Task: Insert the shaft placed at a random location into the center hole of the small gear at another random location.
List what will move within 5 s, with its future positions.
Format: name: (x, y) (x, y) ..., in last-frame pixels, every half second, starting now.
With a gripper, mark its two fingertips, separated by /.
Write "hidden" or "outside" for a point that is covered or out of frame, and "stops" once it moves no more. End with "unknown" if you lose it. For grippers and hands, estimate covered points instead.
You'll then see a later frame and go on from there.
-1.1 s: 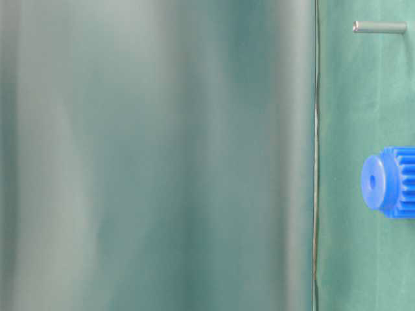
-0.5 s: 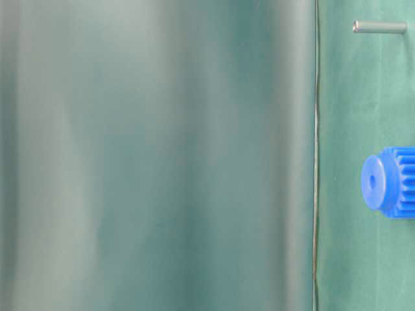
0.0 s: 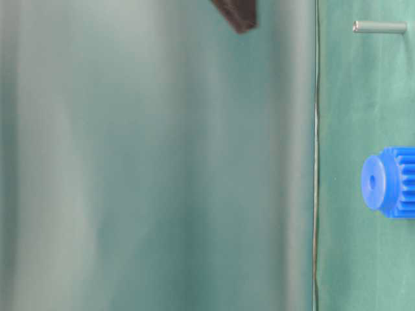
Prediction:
silver metal shaft: (380, 27) (380, 27) (380, 27) (364, 31) (333, 38) (316, 64) (316, 124) (314, 184) (334, 182) (344, 183) (344, 183)
black robot gripper: (250, 27)/(241, 30) (338, 37)/(322, 35) (358, 34)/(346, 32) (343, 36)/(337, 36) (311, 43)/(307, 42) (295, 70)/(291, 69) (293, 131)/(290, 129) (291, 190)/(288, 188) (311, 189)/(308, 187) (320, 192)/(318, 190) (321, 193)/(318, 191)

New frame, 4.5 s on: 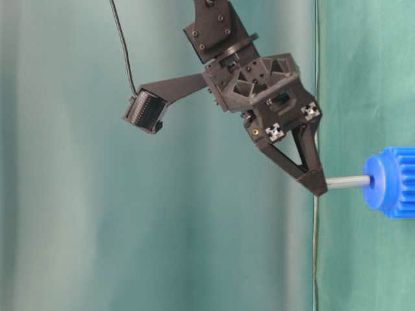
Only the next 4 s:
silver metal shaft: (344, 183) (344, 183) (345, 184) (341, 185) (331, 185) (351, 183) hidden hidden hidden
black robot gripper: (320, 192)/(318, 190) (321, 193)/(318, 191) (322, 193)/(319, 191) (318, 194)/(315, 192) (308, 193)/(305, 191) (334, 191)/(331, 190) (364, 190)/(361, 188) (371, 195)/(364, 184) (373, 198)/(363, 181)

